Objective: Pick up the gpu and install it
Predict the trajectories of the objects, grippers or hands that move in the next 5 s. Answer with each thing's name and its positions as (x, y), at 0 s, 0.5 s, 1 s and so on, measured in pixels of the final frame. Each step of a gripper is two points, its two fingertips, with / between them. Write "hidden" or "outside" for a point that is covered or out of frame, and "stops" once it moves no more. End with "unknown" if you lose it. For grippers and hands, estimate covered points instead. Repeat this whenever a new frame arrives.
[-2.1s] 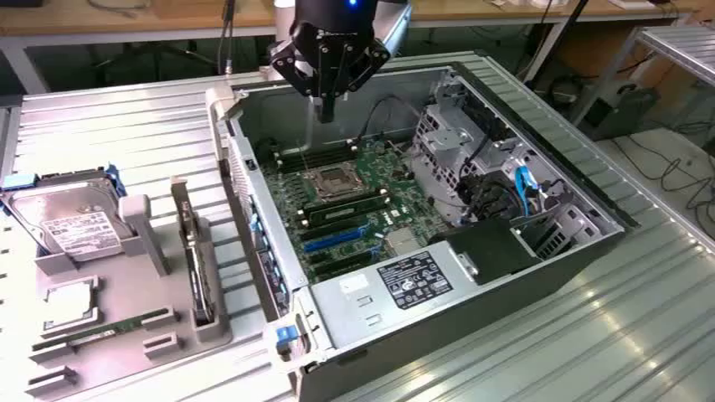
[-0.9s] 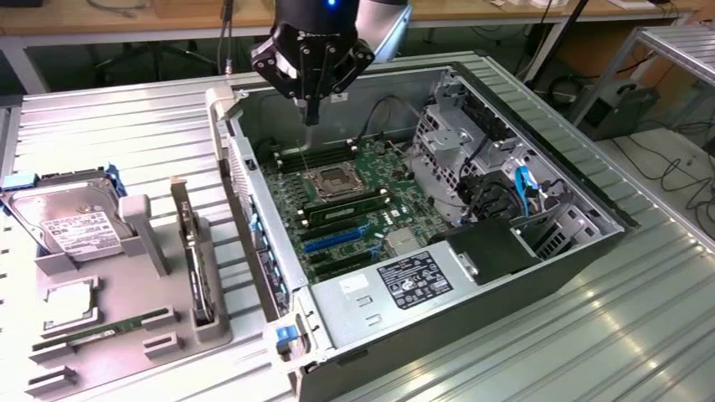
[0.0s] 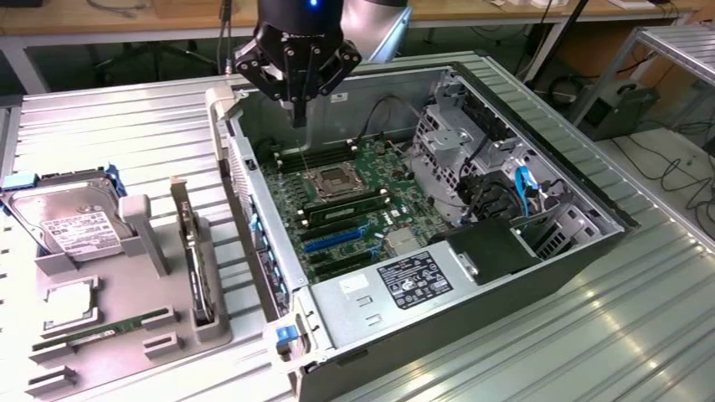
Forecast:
gripper: (298, 122)/(297, 122) (293, 123)/(293, 123) (289, 123)/(289, 123) (287, 124)/(287, 124) (287, 124)/(286, 124) (285, 124)/(285, 124) (284, 125)/(284, 125) (282, 125)/(282, 125) (281, 125)/(280, 125) (279, 125)/(279, 125) (275, 126)/(274, 126)

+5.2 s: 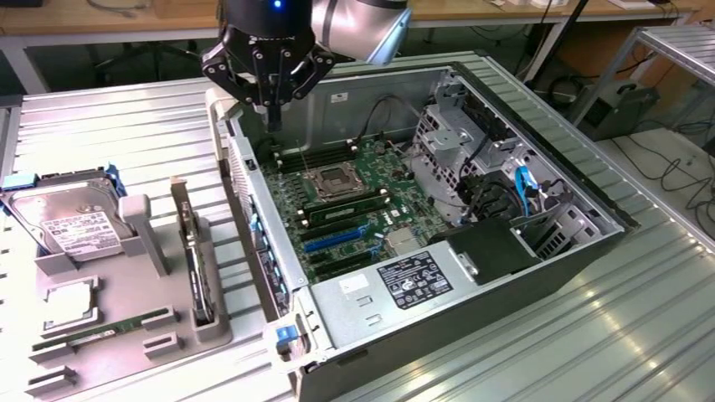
gripper: (274, 126)/(273, 126) (272, 127)/(271, 127) (270, 127)/(270, 127) (269, 127)/(269, 127) (267, 128)/(267, 128) (264, 128)/(263, 128) (260, 129)/(259, 129) (256, 130)/(256, 130) (253, 130)/(253, 130) stops

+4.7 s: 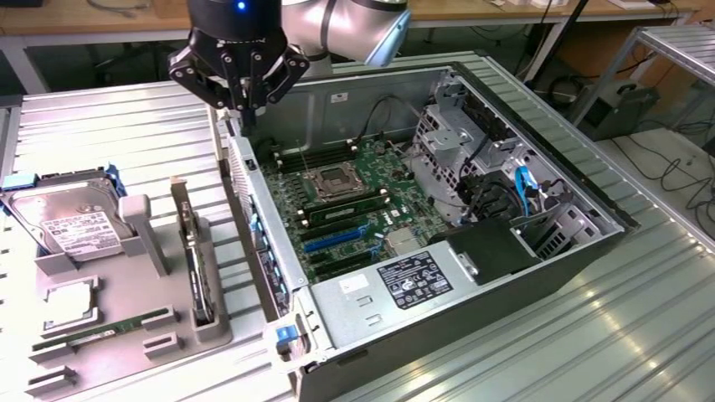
gripper: (250, 131)/(249, 131) (248, 131)/(247, 131) (245, 132)/(244, 132) (242, 132)/(241, 132) (239, 133)/(239, 133) (237, 133)/(237, 133) (235, 133)/(234, 134) (232, 134)/(231, 134) (229, 135)/(228, 135) (225, 135)/(224, 135) (221, 136)/(221, 136)

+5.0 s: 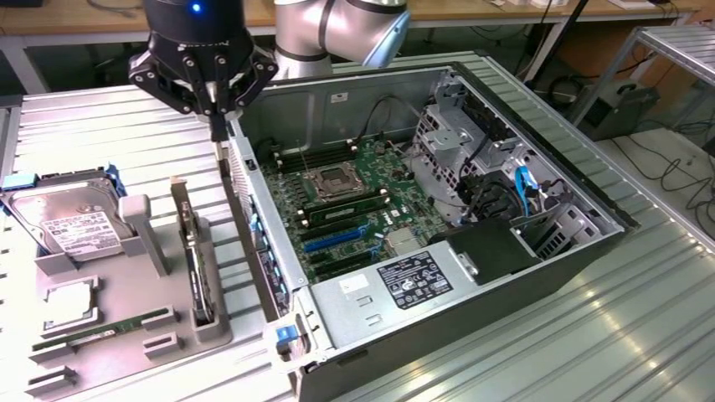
gripper: (221, 136)/(221, 136) (217, 137)/(217, 137) (213, 137)/(212, 137) (209, 138)/(208, 138) (205, 139)/(204, 139) (203, 139)/(203, 139) stops

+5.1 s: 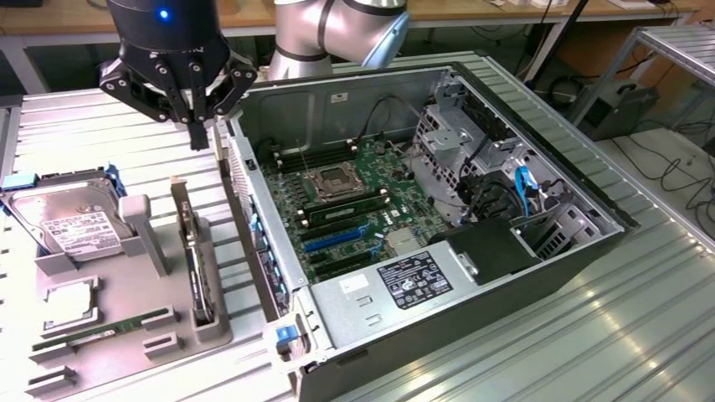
gripper: (202, 144)/(201, 144) (202, 146)/(202, 146) (203, 148)/(202, 148) (203, 150)/(203, 150) (204, 152)/(203, 152) (204, 154)/(204, 154) (205, 156)/(204, 156) (206, 158)/(205, 158) (206, 161)/(206, 161) stops

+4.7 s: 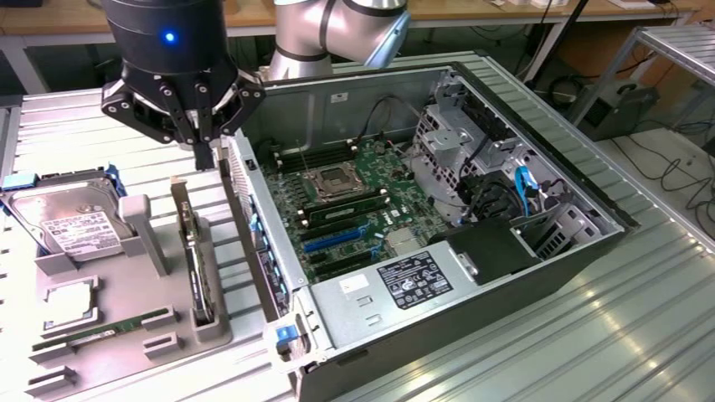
gripper: (207, 163)/(206, 163) (208, 165)/(207, 165) (208, 167)/(208, 167) (209, 169)/(208, 169) (210, 172)/(209, 172) (211, 175)/(210, 176) (212, 179)/(211, 179) (213, 183)/(212, 183) (214, 187)/(213, 187) (215, 190)/(214, 190) (216, 193)/(215, 193)

